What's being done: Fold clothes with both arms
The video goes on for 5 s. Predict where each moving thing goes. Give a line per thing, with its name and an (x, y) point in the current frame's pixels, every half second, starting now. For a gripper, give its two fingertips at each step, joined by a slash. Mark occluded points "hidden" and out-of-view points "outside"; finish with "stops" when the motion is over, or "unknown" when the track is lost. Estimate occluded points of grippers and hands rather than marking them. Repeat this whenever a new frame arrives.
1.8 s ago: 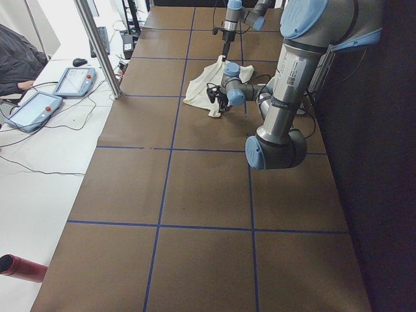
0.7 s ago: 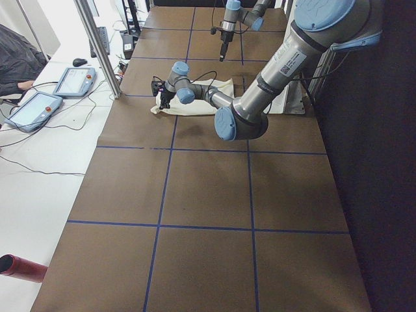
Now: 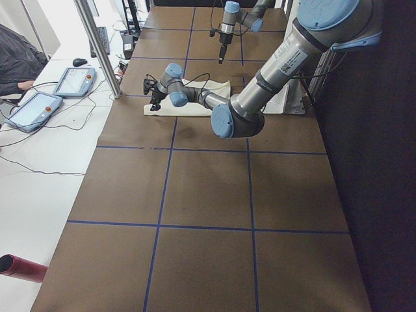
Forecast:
robot's left gripper: (152, 110)/(152, 105) (156, 114)/(157, 101) (170, 109)/(171, 95) (172, 110)/(173, 96) (173, 110)/(173, 96) (175, 109)/(175, 95) (178, 107)/(178, 93) (179, 107)/(179, 93) (194, 113)/(191, 98) (222, 114)/(216, 101) (229, 111)/(222, 101)
robot's right gripper: (220, 64)/(222, 61) (217, 74)/(218, 67) (219, 87)/(218, 78) (223, 90)/(222, 80) (224, 89)/(223, 78) (222, 84)/(220, 74) (222, 75)/(220, 65) (213, 73)/(212, 63) (210, 75)/(209, 68) stops

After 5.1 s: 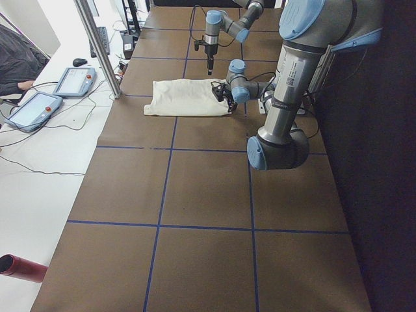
cream cloth garment: (190, 98) (190, 98) (190, 98) (190, 98) (190, 98) (190, 98) (190, 98) (190, 98) (192, 98) (199, 98) (207, 98)
robot's left gripper: (229, 112)/(222, 102) (229, 114)/(223, 104) (229, 114)/(224, 107) (228, 110)/(227, 109) (230, 103)/(229, 103) (230, 103)/(230, 103) (230, 104)/(230, 103) (230, 103)/(230, 103) (230, 105)/(230, 104) (230, 104)/(230, 103) (243, 101)/(242, 100)
robot's right gripper: (210, 75)/(209, 69) (209, 75)/(208, 69) (209, 75)/(208, 69) (209, 75)/(208, 69) (212, 78)/(214, 72) (219, 85)/(224, 79) (224, 87)/(230, 80) (228, 88)/(234, 81) (230, 87)/(231, 85) (229, 83)/(229, 83) (237, 76)/(237, 75)

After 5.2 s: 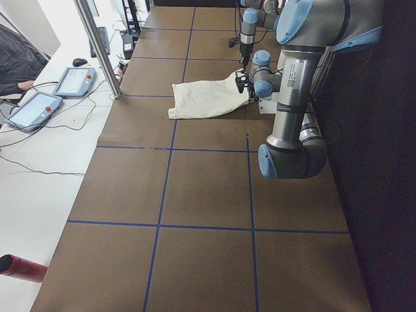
cream cloth garment: (209, 98) (206, 99) (202, 100) (198, 101) (194, 101) (190, 102) stops
robot's left gripper: (250, 100)/(249, 100) (250, 95)/(249, 94) (217, 92)/(216, 91) (193, 101)/(193, 101) (186, 104)/(185, 104) (181, 107)/(181, 106) (179, 107)/(179, 106) (166, 116)/(164, 105) (178, 111)/(175, 96) (189, 110)/(184, 96) (193, 114)/(187, 100)
robot's right gripper: (242, 74)/(243, 73) (238, 73)/(239, 73) (213, 72)/(213, 72) (189, 81)/(189, 81) (182, 84)/(182, 84) (180, 82)/(180, 82) (179, 82)/(180, 81) (172, 77)/(179, 73) (169, 72)/(176, 68) stops

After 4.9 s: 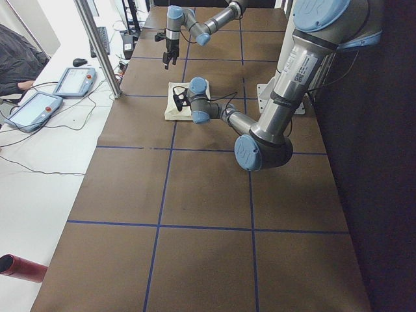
robot's left gripper: (193, 114)/(187, 100) (193, 115)/(188, 101) (194, 115)/(188, 101) (194, 117)/(188, 103) (198, 117)/(192, 104) (202, 114)/(197, 101) (213, 111)/(208, 97) (218, 108)/(213, 94) (222, 112)/(219, 97) (205, 123)/(205, 107) (168, 171)/(175, 154)
robot's right gripper: (167, 70)/(174, 65) (167, 70)/(174, 66) (167, 70)/(174, 66) (167, 70)/(174, 66) (167, 70)/(174, 66) (168, 70)/(175, 66) (168, 70)/(175, 66) (168, 70)/(175, 66) (168, 70)/(175, 66) (172, 62)/(178, 57) (179, 41)/(182, 35)

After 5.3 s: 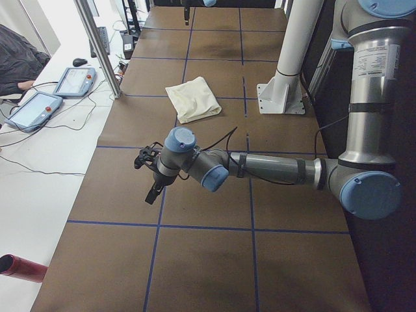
robot's left gripper: (150, 202)/(162, 184) (153, 210)/(168, 191) (158, 228)/(172, 208) (159, 229)/(170, 207) (159, 228)/(169, 206) (160, 229)/(170, 207) (162, 229)/(169, 207) stops
robot's right gripper: (188, 26)/(188, 20) (200, 14)/(200, 9) (202, 14)/(202, 9) (205, 13)/(206, 8) (207, 8)/(207, 3) (208, 6)/(208, 2) (208, 6)/(208, 2) (208, 6)/(207, 2) (206, 6)/(206, 1) (203, 5)/(203, 1) (201, 6)/(201, 1)

